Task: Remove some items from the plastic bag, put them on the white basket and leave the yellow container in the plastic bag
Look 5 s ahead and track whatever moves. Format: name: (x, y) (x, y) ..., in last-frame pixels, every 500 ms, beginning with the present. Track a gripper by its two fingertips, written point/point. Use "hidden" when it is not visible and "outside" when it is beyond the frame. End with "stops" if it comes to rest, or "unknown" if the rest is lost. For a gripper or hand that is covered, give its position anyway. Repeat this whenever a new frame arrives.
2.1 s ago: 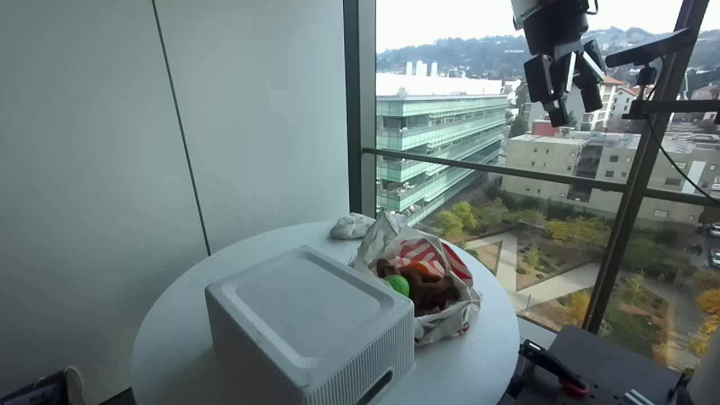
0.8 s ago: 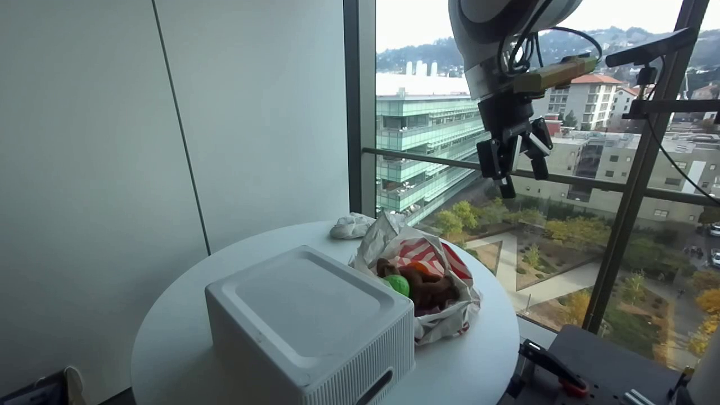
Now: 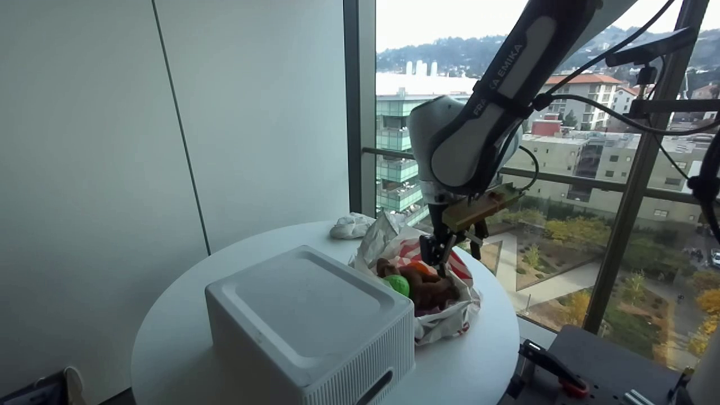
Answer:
brown plush animal: (421, 287) (421, 287) (421, 286) (424, 283) (431, 280) (446, 271) (465, 253) (436, 226) (356, 240) (318, 256) (298, 268)
green apple: (395, 288) (395, 288) (394, 289) (398, 293) (408, 295) (418, 293) (425, 298) stops
gripper: (475, 258)/(444, 275) (461, 274)/(431, 290) (440, 275)/(413, 291) (440, 283)/(422, 295) (436, 290)/(432, 292) (453, 276)/(449, 279) (488, 260)/(484, 263) (455, 216)/(451, 220) (377, 232)/(374, 235) (324, 255)/(322, 259) (308, 242)/(303, 249)

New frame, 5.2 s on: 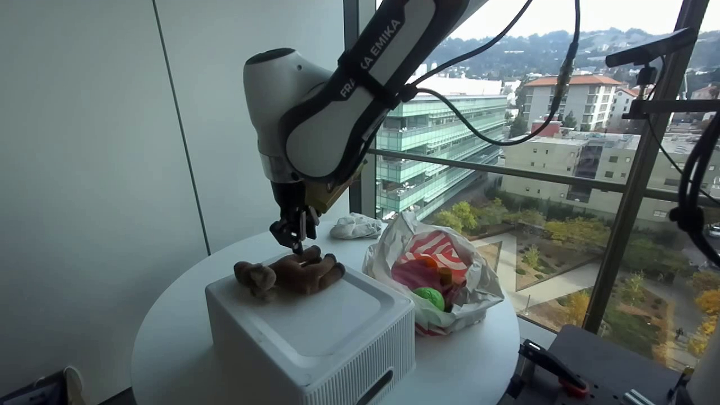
green apple: (428, 301) (428, 301) (428, 301) (428, 301) (428, 301) (427, 303) (425, 305) (423, 307) (425, 304) (425, 282) (399, 245)
gripper: (310, 237)/(299, 251) (365, 219)/(341, 242) (452, 222)/(427, 243) (473, 257)/(447, 278) (464, 277)/(440, 299) (457, 286)/(434, 309) (437, 289)/(413, 311) (431, 297)/(406, 318) (428, 301)/(406, 320) (439, 270)/(418, 292) (405, 226)/(382, 248)

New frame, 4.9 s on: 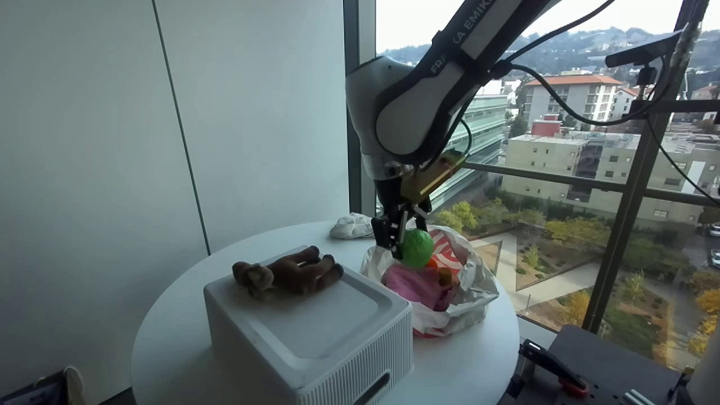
green apple: (415, 247) (369, 253) (350, 282) (335, 292) (332, 292) (336, 292) (353, 292) (360, 295) stops
gripper: (421, 234)/(399, 256) (375, 235)/(351, 259) (357, 269)/(335, 297) (343, 275)/(320, 308) (339, 276)/(315, 308) (325, 240)/(298, 267) (376, 196)/(350, 217) (423, 210)/(397, 231) (445, 239)/(418, 258) (433, 269)/(406, 285) (434, 287)/(415, 295)

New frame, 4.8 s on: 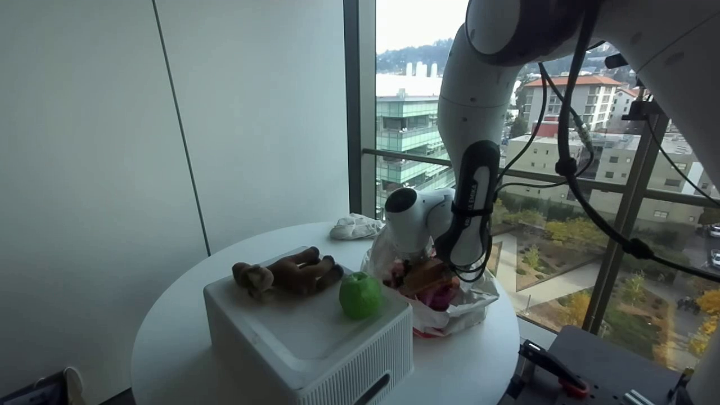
pink cloth: (419, 287) (421, 283) (419, 269) (413, 260) (432, 233) (408, 206) (337, 223) (273, 293) (271, 315) stops
dark green toy: hidden hidden hidden hidden (399, 243) (356, 228) (274, 237) (208, 301) (212, 327) stops
gripper: (436, 282)/(411, 294) (430, 288)/(419, 293) (415, 260)/(412, 261) (408, 249)/(406, 250) (431, 240)/(429, 242) (406, 210)/(405, 211) (318, 218)/(315, 221) (266, 284)/(262, 288) (268, 300)/(262, 308) (279, 264)/(256, 288) (326, 199)/(299, 220)

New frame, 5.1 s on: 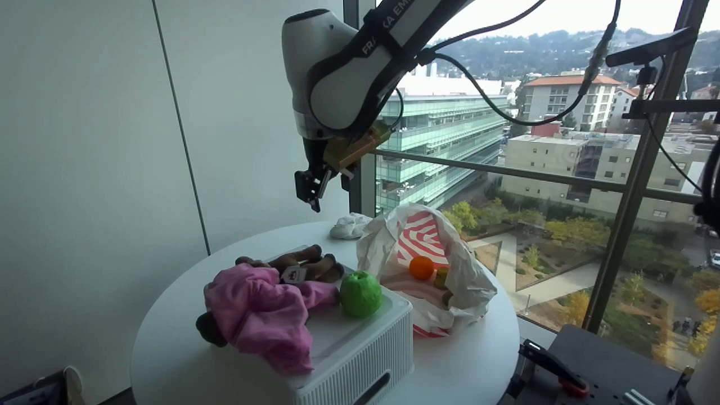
gripper: (345, 190)/(318, 209) (415, 191)/(387, 214) (450, 223)/(423, 247) (450, 257)/(421, 275) (456, 252)/(429, 267) (452, 255)/(425, 264) (451, 256)/(423, 260) (438, 255)/(410, 254) (438, 257)/(411, 256) (442, 263)/(414, 263) (440, 263)/(412, 263)

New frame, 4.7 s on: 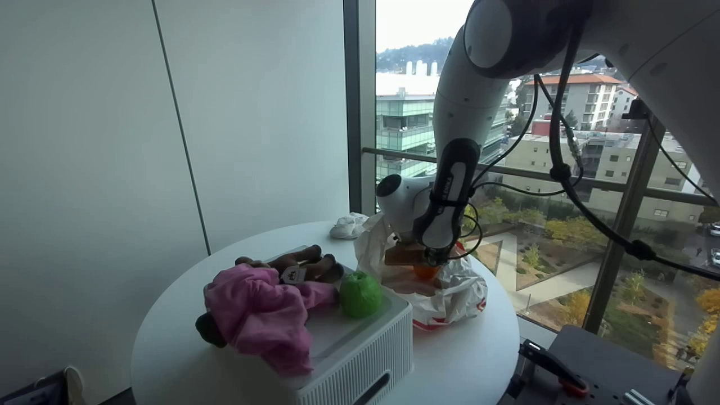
orange fruit: (425, 269) (424, 269) (421, 272) (420, 265) (415, 256) (402, 227) (417, 235) (439, 248) (431, 244) (364, 243) (313, 269)
white and red plastic bag: (421, 273) (421, 272) (421, 270) (419, 270) (418, 271) (414, 264) (410, 267) stops
yellow container: hidden hidden hidden hidden hidden (433, 277) (424, 285) (416, 292) stops
gripper: (442, 264)/(415, 264) (439, 262)/(412, 262) (438, 264)/(414, 264) (433, 261)/(410, 262) (428, 249)/(403, 258) (417, 221)/(391, 234) (414, 214)/(388, 233) (462, 253)/(442, 280) (450, 219)/(431, 247) (384, 218)/(360, 243) (320, 261)/(289, 283)

